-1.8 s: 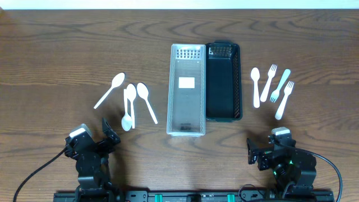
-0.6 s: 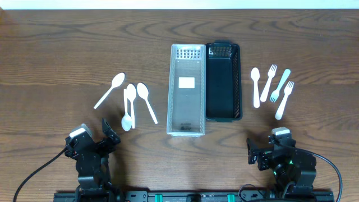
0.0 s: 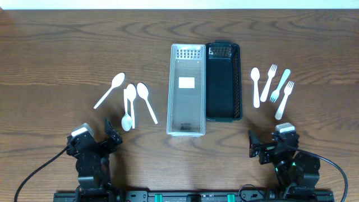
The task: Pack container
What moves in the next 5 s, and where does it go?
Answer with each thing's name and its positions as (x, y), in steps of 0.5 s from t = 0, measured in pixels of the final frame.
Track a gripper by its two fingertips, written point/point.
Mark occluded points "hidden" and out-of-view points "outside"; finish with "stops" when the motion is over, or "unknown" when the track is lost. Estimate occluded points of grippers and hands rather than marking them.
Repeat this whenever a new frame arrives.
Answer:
white plastic fork: (285, 100) (285, 100) (285, 100) (285, 100) (285, 100) (273, 91) (253, 77) (233, 63) (225, 84) (224, 88) (224, 88)
robot's left gripper: (78, 132)/(106, 120) (97, 126)/(123, 121) (96, 109)/(124, 104) (91, 94)/(120, 88) (92, 98)/(120, 91) stops
robot's right gripper: (250, 132)/(278, 126) (244, 129)/(269, 122) (260, 105)/(288, 107) (273, 87)/(301, 93) (281, 94)/(299, 103) (286, 101)/(291, 103) (288, 97)/(289, 98) (231, 65)/(232, 65) (224, 73)/(240, 74) (289, 72)/(304, 79) (278, 86)/(290, 93)

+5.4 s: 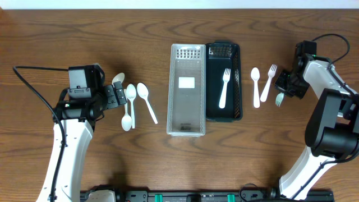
teal plastic fork: (283, 89) (252, 84) (221, 78) (210, 88) stops
white plastic fork: (269, 82) (269, 82) (269, 82) (269, 82) (269, 82) (270, 83) (249, 73) (224, 61) (229, 88) stops
robot's right gripper: (283, 92)/(284, 92) (278, 73)/(278, 73) (220, 74)/(220, 74) (241, 53)/(257, 55) (270, 72)/(281, 76) (268, 82)/(273, 84) (274, 70)/(274, 70) (223, 68)/(225, 68) (232, 65)/(250, 66) (258, 71)/(273, 74) (254, 83)/(264, 85)

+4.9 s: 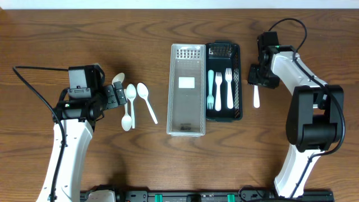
white wide-handled spoon: (256, 87) (260, 90) (255, 54) (222, 77) (215, 79) stops
white plastic spoon: (147, 102) (147, 102) (147, 102) (147, 102) (147, 102) (147, 102) (147, 102) (148, 100) (157, 88) (187, 89) (186, 100)
robot's left gripper: (92, 98)/(120, 91) (92, 98)/(120, 91) (89, 91)/(117, 84) (101, 106)/(127, 98) (113, 108)/(135, 101) (136, 100)/(152, 93) (141, 105)/(150, 100) (148, 106)/(149, 106) (155, 80)/(155, 80) (181, 82)/(199, 87) (129, 77)/(147, 78)
robot's right gripper: (254, 82)/(266, 84) (262, 87)/(262, 87) (254, 50)/(254, 50) (221, 73)/(230, 73) (257, 51)/(282, 58) (277, 60)/(299, 69) stops

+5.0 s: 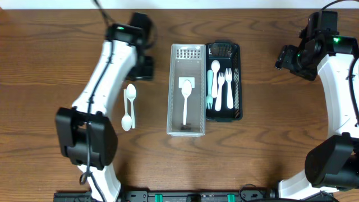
white plastic spoon: (132, 104) (132, 104) (132, 105) (139, 99) (166, 74) (189, 100) (194, 105) stops
white plastic spoon: (126, 112) (126, 112) (125, 112) (125, 112) (125, 112) (125, 112) (125, 112) (125, 113) (127, 115) (157, 75) (177, 94)
robot's left gripper: (129, 77)/(147, 78) (122, 98)/(136, 98) (128, 106)/(138, 106) (134, 111)/(135, 111) (169, 72)/(170, 72) (162, 87)/(181, 92) (113, 97)/(132, 96) (117, 109)/(132, 108) (126, 116)/(129, 116) (159, 77)/(159, 77) (175, 94)/(191, 99)

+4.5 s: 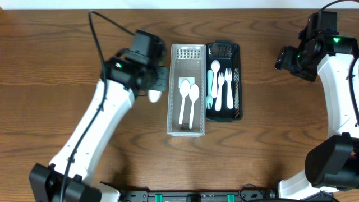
white plastic spoon: (157, 75) (177, 94) (190, 105) stops
white plastic spoon: hidden hidden hidden (110, 90) (114, 92) (119, 94) (120, 95) (127, 89) (157, 77) (185, 77) (187, 91)
robot's left gripper: (159, 77)/(159, 77) (175, 94)/(191, 99) (115, 72)/(133, 76) (108, 84)/(120, 90) (110, 90)/(116, 93) (117, 95)/(122, 97) (117, 98)/(121, 100) (119, 106)/(119, 106) (158, 69)/(159, 69) (185, 84)/(189, 85) (151, 61)/(172, 63)
robot's right gripper: (278, 64)/(298, 72) (278, 64)/(298, 72) (278, 63)/(298, 71) (278, 63)/(298, 71) (278, 64)/(298, 71) (278, 67)/(297, 74) (278, 67)/(297, 74) (278, 67)/(297, 74) (278, 67)/(297, 74) (278, 66)/(298, 73) (280, 58)/(302, 63)

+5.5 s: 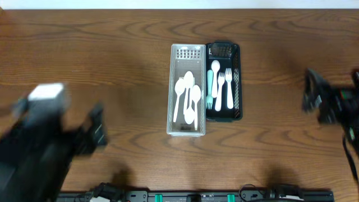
robot's left gripper: (51, 107)/(96, 104) (8, 175)/(57, 165) (8, 176)/(57, 166) (8, 176)/(57, 165) (20, 141)/(60, 121) (64, 129)/(95, 116) (76, 128)/(105, 117) (78, 127)/(107, 117) stops
robot's right gripper: (308, 72)/(353, 72) (309, 120)/(357, 118) (306, 123)/(353, 122) (298, 138)/(341, 137) (292, 151)/(334, 151) (292, 152)/(333, 152) (292, 152)/(333, 152) (292, 152)/(333, 152) (292, 152)/(333, 152) (292, 152)/(333, 152) (286, 105)/(324, 104)

